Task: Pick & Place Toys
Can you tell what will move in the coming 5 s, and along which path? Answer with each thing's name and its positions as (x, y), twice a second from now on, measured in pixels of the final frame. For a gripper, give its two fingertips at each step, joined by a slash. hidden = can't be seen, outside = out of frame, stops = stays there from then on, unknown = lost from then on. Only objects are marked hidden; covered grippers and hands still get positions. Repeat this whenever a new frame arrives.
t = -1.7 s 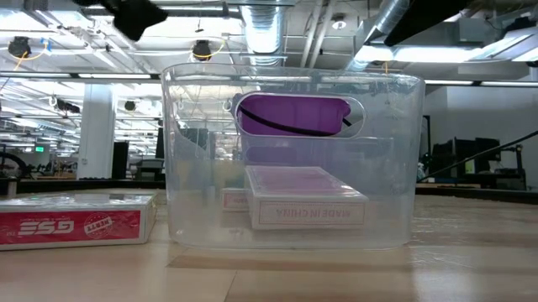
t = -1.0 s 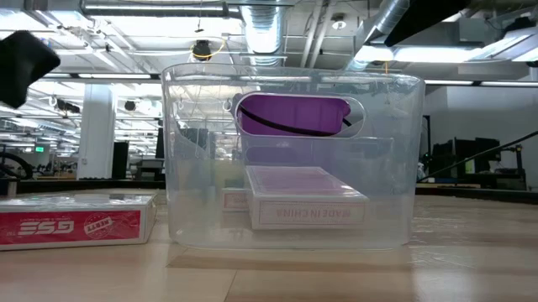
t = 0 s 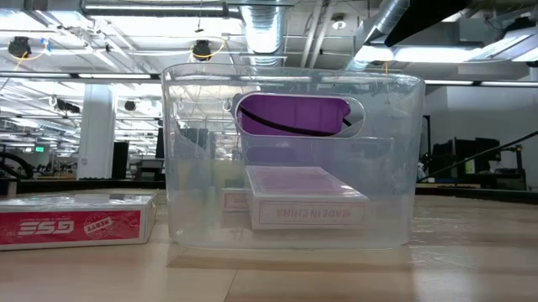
yellow toy block: hidden hidden hidden hidden (129, 2) (170, 22) (171, 39) (186, 83) (200, 103) (215, 117) (229, 131)
robot's left gripper: outside outside outside outside (155, 1)/outside (175, 21)/(175, 29) (173, 38)/(176, 47) (177, 85)/(194, 87) (200, 118)/(215, 116) (219, 127)/(235, 129) (214, 139)/(230, 141)

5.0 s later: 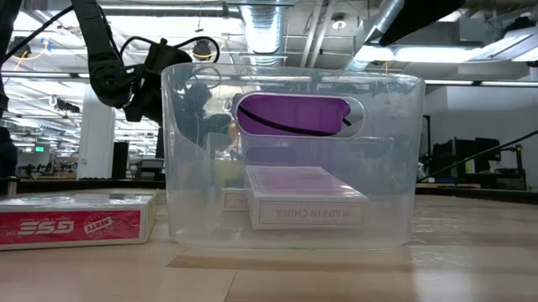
robot's left gripper: (214, 139)/(230, 141) (212, 139)/(232, 142) (229, 104)/(244, 101) outside outside outside outside outside outside outside outside
robot's right gripper: (382, 44)/(381, 44) (382, 44)/(381, 44) (386, 49)/(385, 48) (387, 50)/(387, 49) (385, 49)/(386, 47) (388, 51)/(388, 50) (406, 54)/(405, 63) outside outside outside outside

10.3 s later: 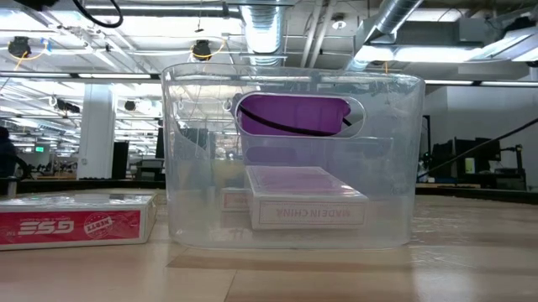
yellow toy block: hidden hidden hidden hidden hidden hidden hidden hidden hidden (160, 153) (64, 179)

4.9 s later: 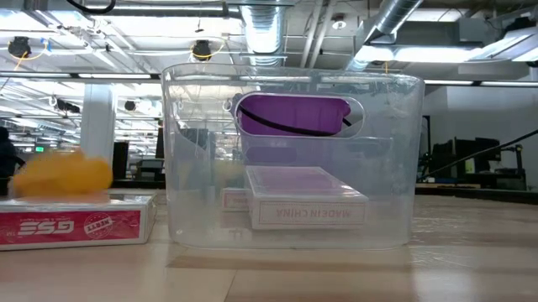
yellow toy block: (62, 176) (71, 188) (71, 188) (71, 188) (71, 188) (72, 188) (81, 184) (118, 163) (154, 136) (190, 109) (212, 105)
robot's left gripper: outside outside outside (167, 40)/(151, 24) (121, 148)/(94, 148) (109, 171)/(74, 180) (94, 200)/(65, 206) (141, 152)/(137, 155) (177, 76)/(182, 76) (197, 99)/(203, 98) (210, 108)/(217, 104)

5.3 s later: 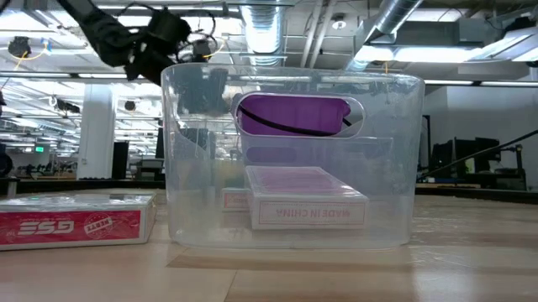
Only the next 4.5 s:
yellow toy block: (224, 106) (233, 131) hidden hidden hidden hidden hidden hidden hidden hidden
robot's left gripper: (222, 111)/(229, 109) (223, 156)/(231, 155) (222, 156)/(232, 154) (221, 155)/(233, 153) (222, 90)/(231, 82) outside outside outside outside outside

